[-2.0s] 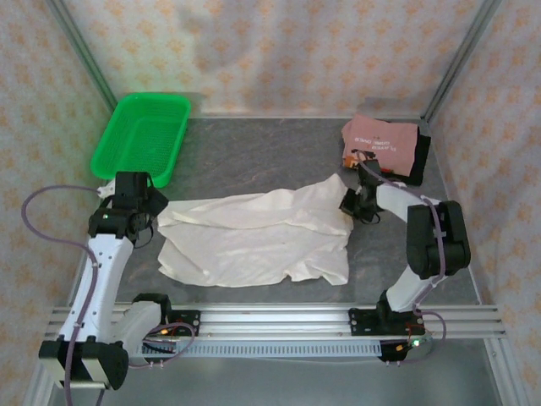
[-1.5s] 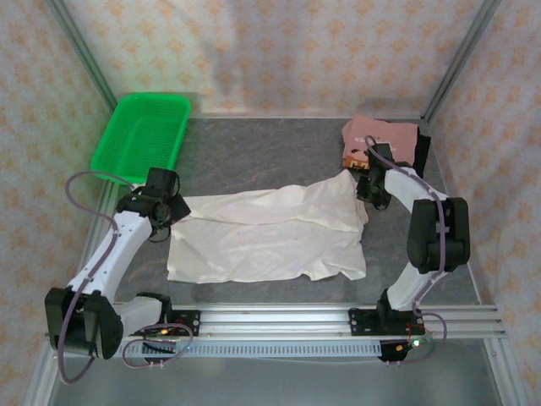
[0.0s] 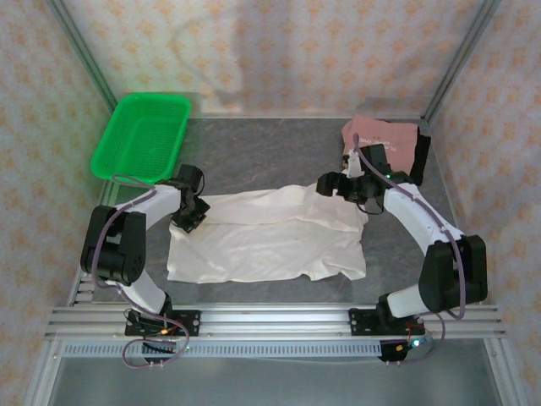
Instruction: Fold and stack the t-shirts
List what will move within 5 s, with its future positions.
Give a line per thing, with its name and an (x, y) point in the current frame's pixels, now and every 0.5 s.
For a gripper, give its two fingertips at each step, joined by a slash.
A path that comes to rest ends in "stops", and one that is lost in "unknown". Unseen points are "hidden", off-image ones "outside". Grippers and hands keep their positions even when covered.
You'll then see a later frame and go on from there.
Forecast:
robot's left gripper: (199, 222)/(199, 222) (198, 231)/(198, 230) (182, 231)/(194, 211) (190, 191)/(197, 185) (195, 201)/(201, 199) (194, 204)/(199, 201) (191, 206)/(195, 204) (189, 206)/(193, 204) (201, 185)/(216, 180) (213, 197)/(234, 190) (206, 204)/(229, 197)
robot's right gripper: (319, 188)/(341, 193) (308, 186)/(330, 192) (311, 190)/(334, 198) (327, 205)/(346, 212) (341, 216)/(359, 221) (348, 225)/(353, 226) (366, 223)/(366, 223) (369, 230)/(373, 231) (341, 207)/(357, 212) (314, 213)/(326, 213) (310, 213)/(320, 212)

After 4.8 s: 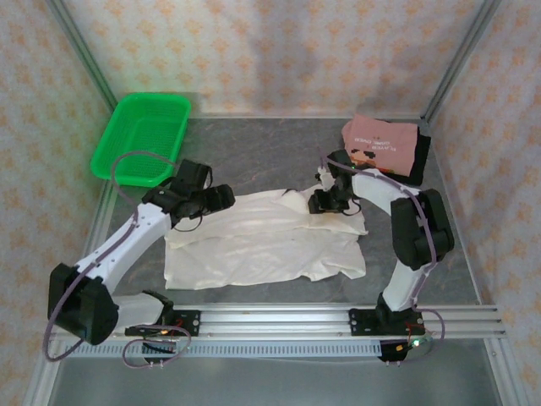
robot's left gripper: (207, 205)/(229, 198) (199, 203)/(223, 198) (191, 202)/(217, 201) (189, 202)/(215, 200) (185, 211)/(212, 207) (179, 250)/(203, 240) (168, 277)/(191, 263) (177, 277)/(190, 267) (185, 268)/(185, 267) (183, 261)/(183, 261) (186, 245)/(186, 245)
robot's right gripper: (312, 211)/(322, 211) (314, 213)/(317, 212) (317, 214)/(318, 213) (317, 231)/(318, 231) (314, 242)/(325, 243) (320, 228)/(336, 231) (339, 240)/(358, 245) (350, 264)/(366, 271) (354, 265)/(359, 267) (353, 244)/(353, 244) (340, 218)/(340, 218)

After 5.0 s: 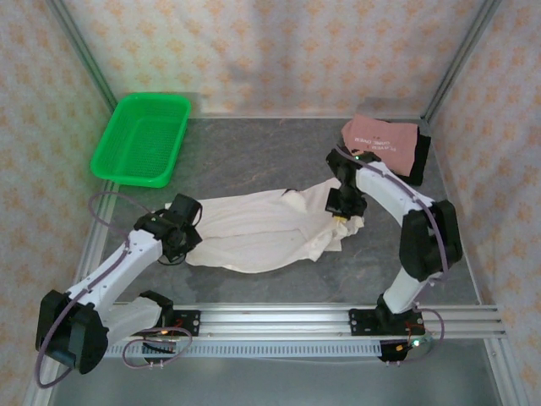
robot's left gripper: (186, 245)/(186, 245) (186, 246)/(186, 246) (186, 254)/(186, 254) (171, 267)/(192, 253) (159, 282)/(180, 265) (159, 283)/(178, 267) (173, 272)/(191, 258) (187, 242)/(207, 229) (171, 270)/(191, 254) (168, 276)/(185, 262) (175, 272)/(188, 260)
robot's right gripper: (340, 218)/(340, 218) (332, 210)/(348, 214) (335, 249)/(346, 254) (335, 247)/(342, 250) (342, 247)/(342, 247) (345, 242)/(345, 242) (357, 236)/(357, 236) (369, 235)/(369, 235) stops

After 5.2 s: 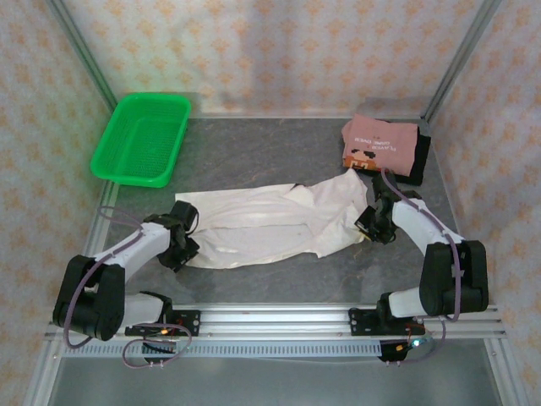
white t-shirt: (270, 222) (271, 222) (272, 227) (273, 224) (273, 222) (271, 220) (276, 211) (278, 212) (269, 223) stops
robot's left gripper: (180, 265)/(188, 258) (177, 258)/(177, 257) (171, 266)/(171, 266) (167, 270)/(167, 270) (169, 252)/(170, 252) (173, 236)/(173, 236) (164, 228)/(164, 228) (160, 224)/(160, 224) (161, 244)/(161, 244) (168, 240)/(169, 240) (174, 218)/(195, 207)
robot's right gripper: (366, 234)/(366, 234) (372, 242)/(372, 242) (382, 256)/(382, 256) (385, 262)/(385, 262) (379, 219)/(379, 219) (372, 200)/(372, 200) (383, 191)/(383, 191) (383, 185)/(383, 185) (376, 217)/(376, 217) (361, 210)/(361, 210) (338, 187)/(355, 194)

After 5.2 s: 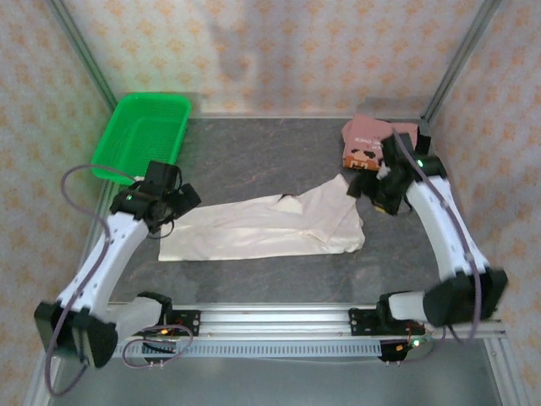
white t-shirt: (267, 226) (267, 226) (266, 223) (265, 219) (265, 213) (268, 207) (272, 205) (276, 203) (281, 201) (281, 206) (274, 219)
robot's left gripper: (163, 218)/(191, 200) (171, 260)/(196, 245) (174, 254)/(194, 240) (177, 245)/(193, 234) (182, 226)/(182, 226) (183, 215)/(183, 215) (183, 229)/(183, 229) (186, 229)/(186, 229) (184, 220)/(184, 220) (186, 224)/(186, 224) (183, 246)/(184, 246)
robot's right gripper: (353, 196)/(375, 206) (353, 252)/(363, 259) (350, 245)/(356, 249) (351, 247)/(358, 251) (360, 237)/(360, 237) (373, 223)/(373, 223) (375, 214)/(375, 214) (382, 206)/(382, 206) (384, 207)/(384, 207) (389, 194)/(389, 194) (383, 237)/(384, 238)

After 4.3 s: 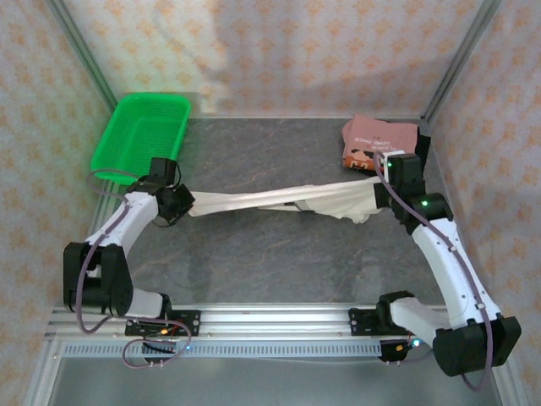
white t-shirt: (283, 200) (277, 213) (270, 226) (265, 236) (262, 232) (261, 222) (261, 221) stops
robot's left gripper: (187, 207)/(187, 207) (185, 244)/(185, 244) (169, 253)/(183, 241) (169, 230)/(186, 216) (182, 230)/(194, 223) (181, 219)/(194, 211) (179, 208)/(199, 194) (167, 232)/(186, 216) (165, 237)/(184, 221) (165, 250)/(184, 234) (166, 249)/(184, 233)
robot's right gripper: (393, 186)/(393, 186) (385, 221)/(385, 221) (387, 246)/(397, 254) (357, 222)/(367, 231) (343, 216)/(348, 220) (357, 181)/(364, 188) (343, 192)/(353, 199) (336, 215)/(346, 222) (338, 218)/(343, 223) (346, 207)/(346, 207) (347, 208)/(352, 211)

